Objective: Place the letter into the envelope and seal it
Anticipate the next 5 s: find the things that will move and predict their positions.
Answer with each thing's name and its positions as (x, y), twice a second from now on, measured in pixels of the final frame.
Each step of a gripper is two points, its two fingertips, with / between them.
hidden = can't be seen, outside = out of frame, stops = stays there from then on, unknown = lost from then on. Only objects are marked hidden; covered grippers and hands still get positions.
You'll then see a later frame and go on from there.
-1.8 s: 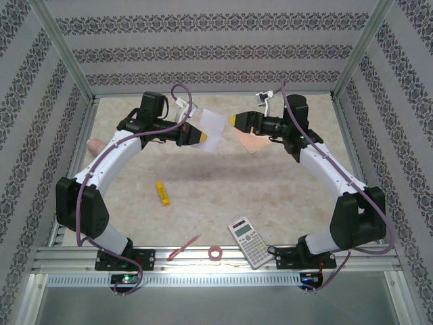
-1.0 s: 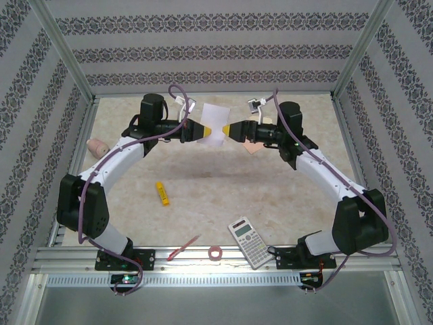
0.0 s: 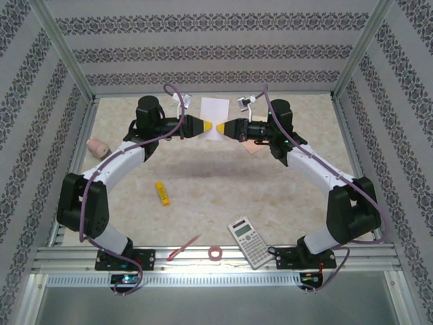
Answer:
white folded letter: (214, 118) (214, 120) (208, 134) (199, 156) (199, 162) (199, 165) (201, 166) (200, 168) stops
robot's left gripper: (211, 125)/(211, 125) (205, 122)/(206, 123) (181, 113)/(191, 117) (178, 119)/(190, 124) (177, 125)/(189, 128) (177, 126)/(189, 128) (177, 125)/(189, 128) (176, 125)/(188, 127) (176, 127)/(188, 129) (172, 133)/(187, 134) (191, 116)/(207, 117)
robot's right gripper: (217, 128)/(217, 128) (218, 129)/(218, 129) (211, 142)/(212, 142) (203, 162)/(203, 162) (202, 165)/(202, 165) (201, 167)/(203, 169) (200, 166)/(210, 171) (197, 163)/(213, 170) (196, 164)/(214, 170) (198, 160)/(216, 166) (228, 137)/(244, 145)

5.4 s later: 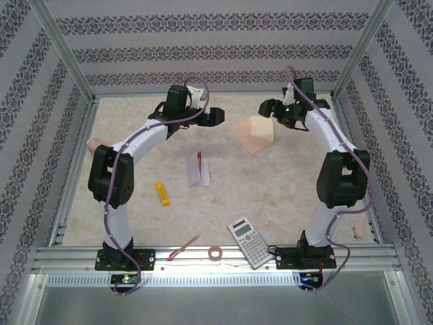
peach envelope: (254, 133) (254, 133) (254, 133) (254, 133) (253, 134) (252, 134) (251, 137) (248, 149) (250, 162) (250, 167) (250, 169)
robot's left gripper: (207, 114)/(224, 116) (206, 114)/(222, 115) (203, 114)/(220, 115) (201, 115)/(218, 116) (201, 115)/(218, 116) (200, 115)/(217, 115) (199, 117)/(215, 116) (196, 118)/(213, 118) (193, 119)/(210, 119) (192, 121)/(208, 121) (190, 120)/(207, 120)
robot's right gripper: (261, 113)/(276, 120) (268, 115)/(282, 121) (265, 119)/(275, 123) (267, 120)/(273, 122) (266, 122)/(275, 125) (267, 125)/(272, 127) (268, 133)/(268, 133) (266, 137)/(266, 137) (268, 158)/(268, 158) (267, 164)/(267, 164) (263, 158)/(277, 164)

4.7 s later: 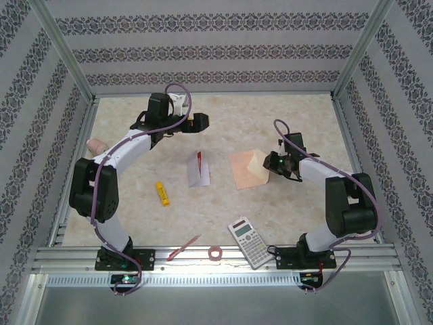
white folded letter: (199, 171) (199, 171) (199, 171) (199, 171) (199, 171) (198, 171) (196, 169) (196, 157) (193, 142) (190, 142) (188, 142)
robot's left gripper: (192, 120)/(208, 120) (182, 120)/(200, 119) (145, 125)/(167, 119) (131, 137)/(151, 128) (132, 139)/(151, 129) (132, 142)/(151, 131) (135, 141)/(154, 131) (150, 138)/(165, 132) (167, 138)/(179, 135) (178, 140)/(189, 137) (183, 130)/(189, 127)
robot's right gripper: (266, 164)/(269, 165) (263, 146)/(281, 154) (214, 146)/(233, 151) (192, 156)/(211, 160) (189, 163)/(206, 166) (194, 164)/(198, 165) (195, 165)/(195, 165) (200, 147)/(200, 147) (198, 138)/(198, 138) (193, 137)/(193, 137) (194, 139)/(194, 139)

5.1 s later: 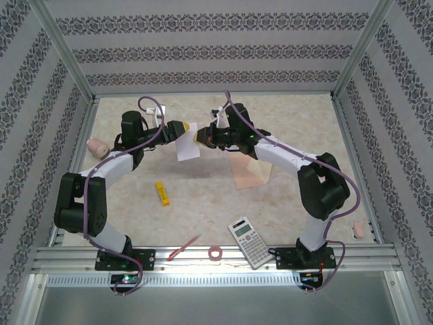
white folded letter: (187, 142) (188, 141) (189, 140) (192, 132) (195, 131) (196, 131) (196, 131) (198, 131) (216, 133) (246, 142) (265, 160)
robot's left gripper: (184, 130)/(189, 127) (186, 129)/(187, 129) (187, 129)/(187, 129) (188, 120)/(188, 120) (191, 118)/(191, 118) (193, 118)/(193, 118) (193, 119)/(193, 119) (193, 119)/(193, 119) (189, 120)/(194, 118) (196, 129)/(211, 131) (222, 155)/(224, 156)
robot's right gripper: (194, 139)/(195, 139) (196, 138)/(196, 138) (195, 137)/(200, 140) (217, 122)/(224, 128) (208, 125)/(212, 128) (199, 127)/(201, 129) (202, 127)/(203, 128) (203, 129)/(203, 129) (216, 128)/(216, 128) (259, 139)/(259, 139) (268, 153)/(268, 153)

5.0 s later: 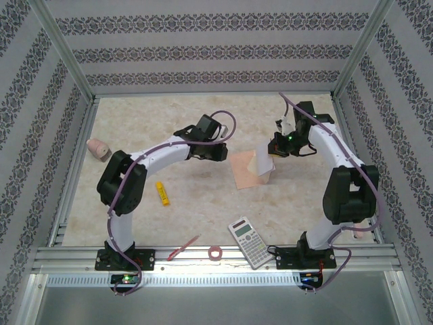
white folded letter: (265, 160) (270, 162) (268, 165) (267, 167) (266, 169) (266, 169) (265, 169) (261, 168) (257, 170) stops
robot's left gripper: (223, 155)/(224, 156) (231, 154)/(231, 154) (232, 157)/(232, 157) (232, 160)/(232, 160) (233, 159)/(233, 159) (233, 160)/(233, 160) (233, 161)/(234, 161) (233, 161)/(234, 161) (233, 162)/(233, 162) (234, 160)/(234, 160) (235, 158)/(235, 158)
robot's right gripper: (268, 153)/(269, 153) (273, 155)/(273, 155) (272, 154)/(272, 154) (270, 157)/(271, 157) (271, 165)/(271, 165) (274, 165)/(274, 165) (270, 164)/(270, 164) (267, 165)/(267, 165) (262, 167)/(262, 167) (259, 168)/(259, 168) (257, 168)/(257, 168)

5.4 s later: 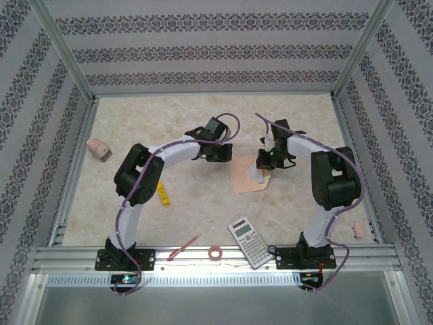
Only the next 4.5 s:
white folded letter: (254, 171) (253, 171) (252, 170) (252, 171) (254, 172) (251, 171) (248, 171) (245, 171) stops
robot's right gripper: (258, 168)/(258, 168) (258, 167)/(258, 167) (257, 167)/(257, 167) (257, 169)/(257, 169) (260, 168)/(260, 168) (255, 168)/(256, 168) (252, 169)/(252, 169) (247, 168)/(247, 168) stops

